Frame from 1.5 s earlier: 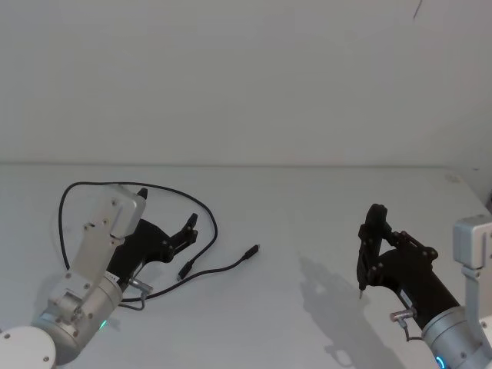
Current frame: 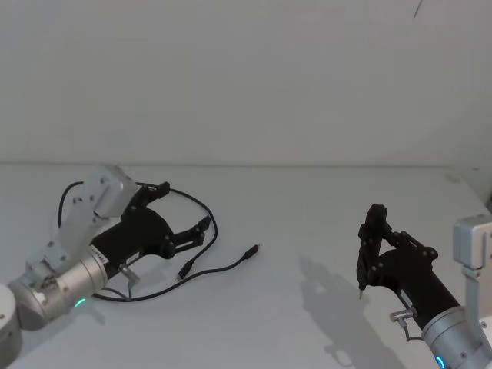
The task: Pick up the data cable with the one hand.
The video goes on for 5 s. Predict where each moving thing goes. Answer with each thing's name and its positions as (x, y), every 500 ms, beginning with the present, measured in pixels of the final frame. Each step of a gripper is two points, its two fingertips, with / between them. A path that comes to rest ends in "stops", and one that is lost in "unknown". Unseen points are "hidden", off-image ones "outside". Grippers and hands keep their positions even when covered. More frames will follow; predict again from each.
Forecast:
black data cable: (151, 241) (151, 241) (151, 241) (151, 240) (151, 237) (151, 237) (152, 239) (155, 241) (157, 243) stops
black test pen: (369, 247) (369, 247) (369, 247) (369, 246) (369, 243) (369, 243) (369, 244) (369, 245) (369, 247) (354, 219) (340, 190)
robot's left gripper: (171, 183)/(209, 218) (188, 214)/(216, 252) (195, 242)/(216, 283) (195, 254)/(215, 294) (195, 259)/(216, 297) (201, 265)/(215, 289) (204, 272)/(208, 279) (203, 265)/(204, 268) (198, 254)/(200, 257) (191, 252)/(193, 254) (189, 251)/(191, 254)
robot's right gripper: (364, 229)/(379, 225) (364, 229)/(379, 225) (364, 229)/(379, 225) (364, 229)/(379, 225) (364, 229)/(379, 225) (364, 229)/(379, 225) (364, 229)/(379, 225) (364, 229)/(379, 225) (364, 229)/(379, 225) (362, 212)/(377, 208) (342, 159)/(358, 156)

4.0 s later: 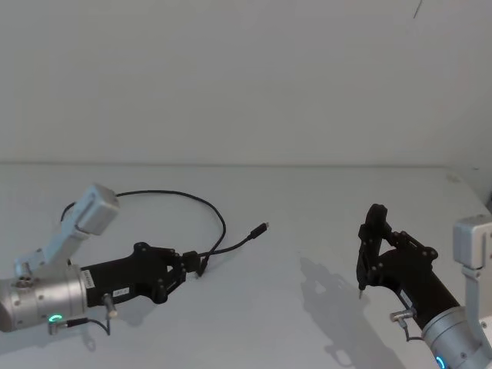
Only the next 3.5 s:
black test pen: (369, 247) (354, 219) (340, 190) (325, 162) (304, 161) (291, 161) (287, 159) (291, 160)
robot's left gripper: (198, 254)/(200, 257) (191, 252)/(193, 254) stops
robot's right gripper: (364, 229)/(379, 225) (362, 212)/(377, 208) (342, 159)/(358, 156) (322, 140)/(338, 138) (300, 139)/(316, 137) (286, 141)/(302, 138) (283, 138)/(298, 135) (288, 140)/(303, 137)

